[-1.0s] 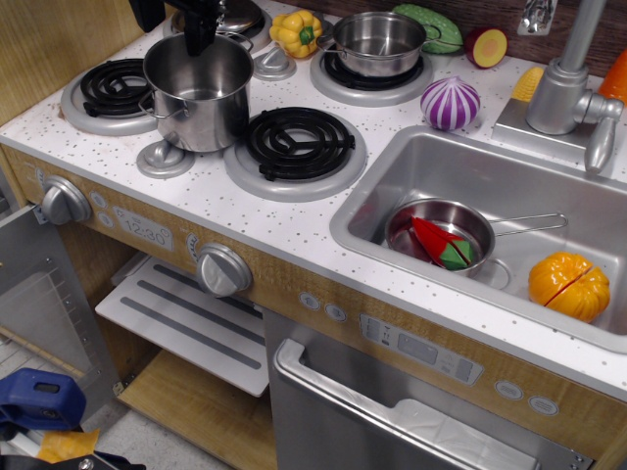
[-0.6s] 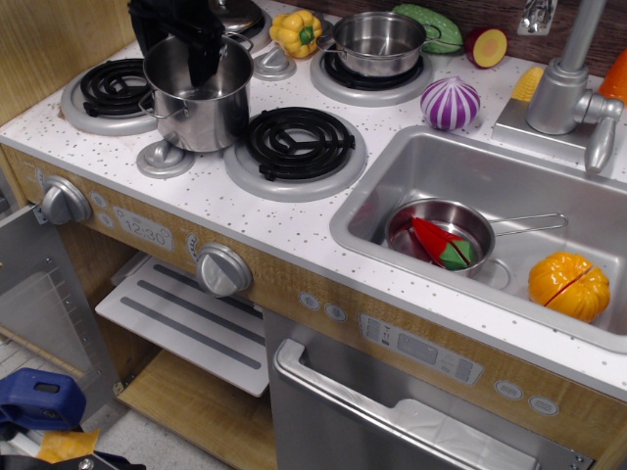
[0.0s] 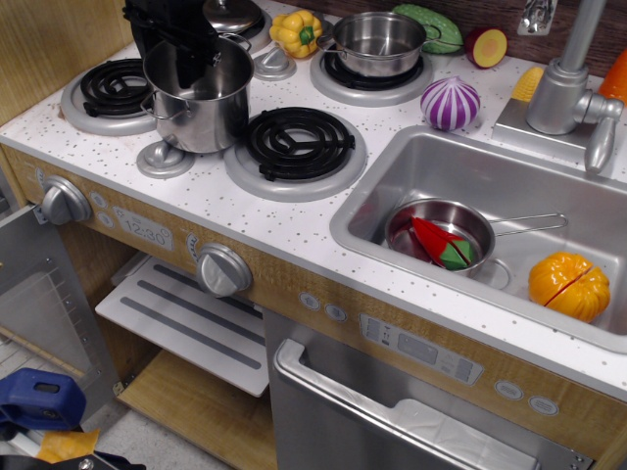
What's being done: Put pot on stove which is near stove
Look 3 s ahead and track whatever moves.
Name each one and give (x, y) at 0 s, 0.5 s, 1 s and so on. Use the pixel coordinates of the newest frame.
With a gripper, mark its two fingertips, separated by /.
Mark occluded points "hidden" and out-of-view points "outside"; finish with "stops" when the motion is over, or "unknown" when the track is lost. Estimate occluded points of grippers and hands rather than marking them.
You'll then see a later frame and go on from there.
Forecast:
tall steel pot: (199, 92) (197, 92) (178, 78) (155, 51) (135, 50) (119, 52) (110, 47)
black robot gripper: (150, 67)/(187, 87) (145, 67)/(156, 76) (132, 47)/(141, 56) (113, 14)/(124, 23) (99, 13)/(109, 23) (87, 15)/(96, 25) (81, 10)/(91, 20)

